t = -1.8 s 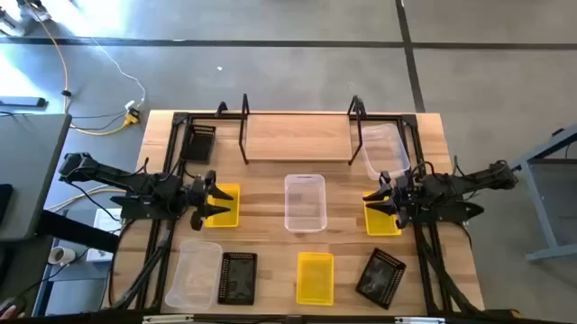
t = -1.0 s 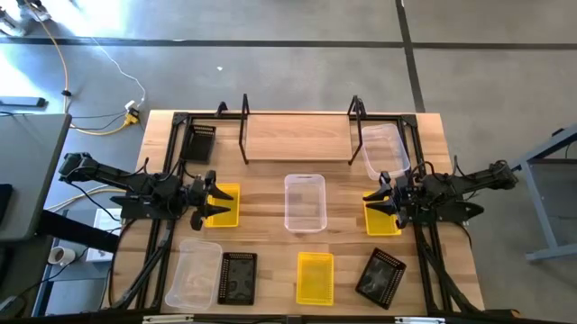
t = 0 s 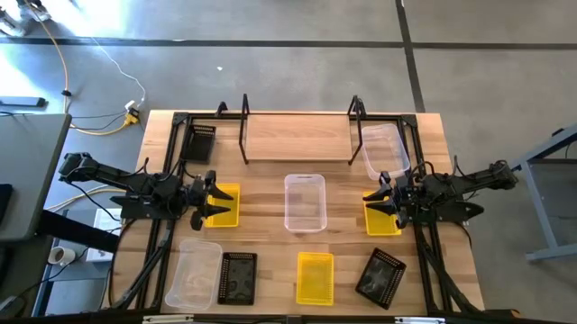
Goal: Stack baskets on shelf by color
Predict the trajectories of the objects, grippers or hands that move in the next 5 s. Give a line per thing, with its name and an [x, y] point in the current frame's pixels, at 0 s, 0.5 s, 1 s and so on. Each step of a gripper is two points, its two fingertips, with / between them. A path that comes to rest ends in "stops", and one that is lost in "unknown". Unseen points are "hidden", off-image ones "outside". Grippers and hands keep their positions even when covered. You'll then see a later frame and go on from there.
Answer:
robot's right gripper: [365, 205]/[363, 200] [365, 205]/[363, 200] [365, 205]/[363, 200] [365, 205]/[363, 200] [366, 189]/[364, 185] [382, 155]/[382, 153] [369, 152]/[369, 150] [334, 173]/[336, 169] [313, 204]/[314, 194] [306, 231]/[305, 219] [306, 237]/[305, 225]

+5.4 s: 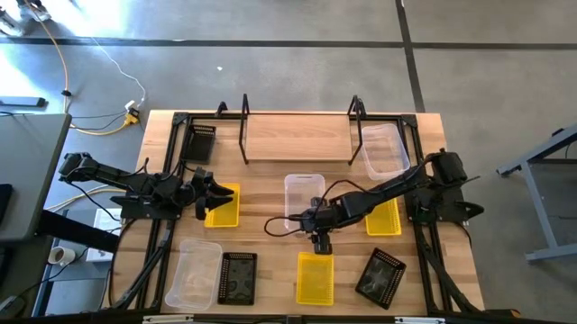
clear plastic container: [305, 202] [307, 204] [310, 206] [313, 183] [320, 143] [328, 128] [333, 129] stops
robot's right gripper: [309, 238]/[308, 227] [313, 234]/[313, 233] [309, 236]/[309, 236] [310, 216]/[310, 216] [314, 169]/[314, 169] [331, 158]/[331, 158] [334, 158]/[334, 158] stops

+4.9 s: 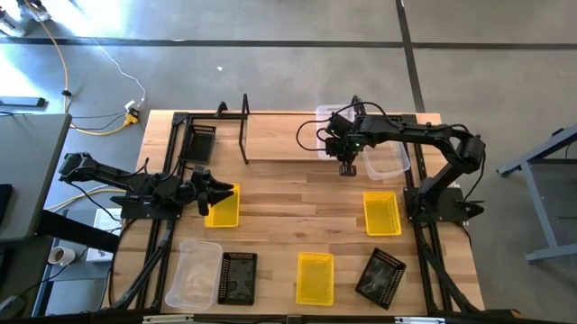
yellow basket: [223, 205] [223, 205] [223, 205] [223, 205] [223, 205] [223, 205] [223, 205] [223, 205] [223, 205] [223, 204] [232, 187]
robot's left gripper: [234, 188]/[234, 194] [234, 188]/[234, 194] [234, 189]/[234, 194] [234, 193]/[234, 198] [232, 198]/[230, 204] [226, 190]/[225, 199] [224, 205]/[223, 214] [225, 219]/[224, 229] [224, 221]/[223, 231] [223, 223]/[223, 226] [238, 226]/[238, 227]
robot's right gripper: [338, 157]/[338, 157] [338, 158]/[338, 156] [338, 155]/[338, 151] [338, 147]/[339, 143] [325, 154]/[326, 150] [318, 166]/[320, 162] stops

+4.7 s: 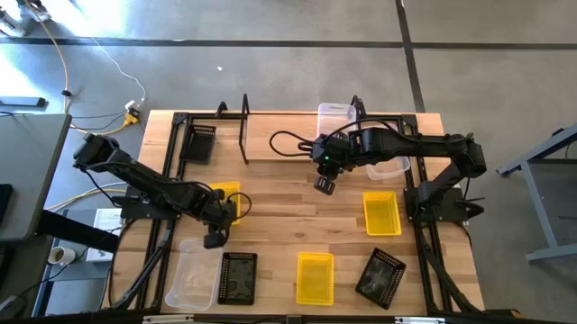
yellow basket: [224, 203] [238, 177] [253, 150] [265, 130] [265, 132] stops
robot's left gripper: [225, 225]/[225, 226] [249, 218]/[249, 218] [263, 176]/[263, 176] [264, 151]/[264, 151] [265, 151]/[265, 151] [261, 150]/[261, 150] [261, 150]/[262, 151] [262, 151]/[262, 152] [263, 152]/[263, 153] [262, 149]/[262, 156] [260, 144]/[261, 154]
robot's right gripper: [317, 169]/[319, 165] [317, 167]/[320, 162] [320, 154]/[323, 151] stops

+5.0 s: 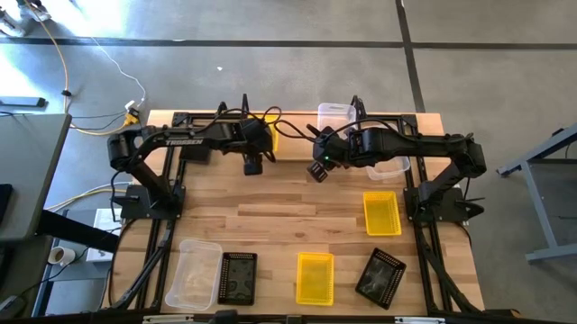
black basket: [380, 278] [380, 278] [380, 278] [380, 278] [380, 278] [380, 278] [380, 278] [379, 278] [375, 280] [352, 259] [318, 213]
robot's left gripper: [260, 144]/[261, 154] [262, 144]/[263, 155] [263, 171]/[264, 183] [262, 189]/[262, 201] [261, 192]/[262, 204] [261, 192]/[262, 204] [261, 192]/[262, 204] [261, 192]/[262, 203] [261, 192]/[262, 203] [262, 188]/[262, 200] [258, 165]/[261, 177]
robot's right gripper: [320, 155]/[323, 152] [319, 172]/[323, 169] [334, 216]/[336, 212] [360, 263]/[363, 259] [370, 294]/[373, 285] [369, 304]/[373, 295] [368, 306]/[372, 297] [376, 305]/[377, 303] [373, 307]/[373, 307] [353, 295]/[353, 294] [318, 238]/[318, 238]

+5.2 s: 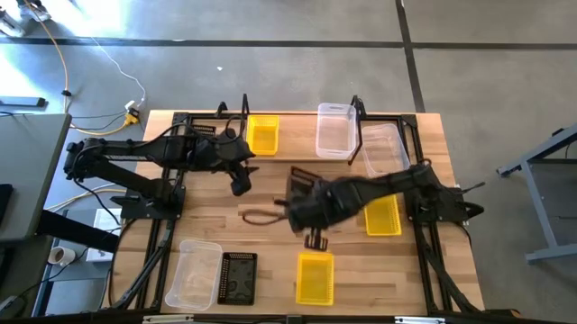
black basket: [304, 193] [297, 139] [297, 129] [298, 130] stops
robot's left gripper: [255, 157]/[258, 168] [250, 147]/[256, 157] [241, 149]/[248, 158] [232, 161]/[238, 170] [231, 160]/[237, 169] [232, 164]/[238, 173] [231, 165]/[237, 174] [227, 173]/[232, 182] [217, 198]/[220, 209] [202, 225]/[203, 236] [189, 240]/[196, 248]
robot's right gripper: [311, 216]/[311, 216] [306, 160]/[306, 160] [305, 140]/[305, 140] [303, 151]/[303, 151] [305, 154]/[305, 154] [303, 154]/[303, 154] [303, 153]/[304, 149] [301, 159]/[302, 155] [304, 175]/[306, 170] [305, 195]/[307, 190] [310, 215]/[310, 210]

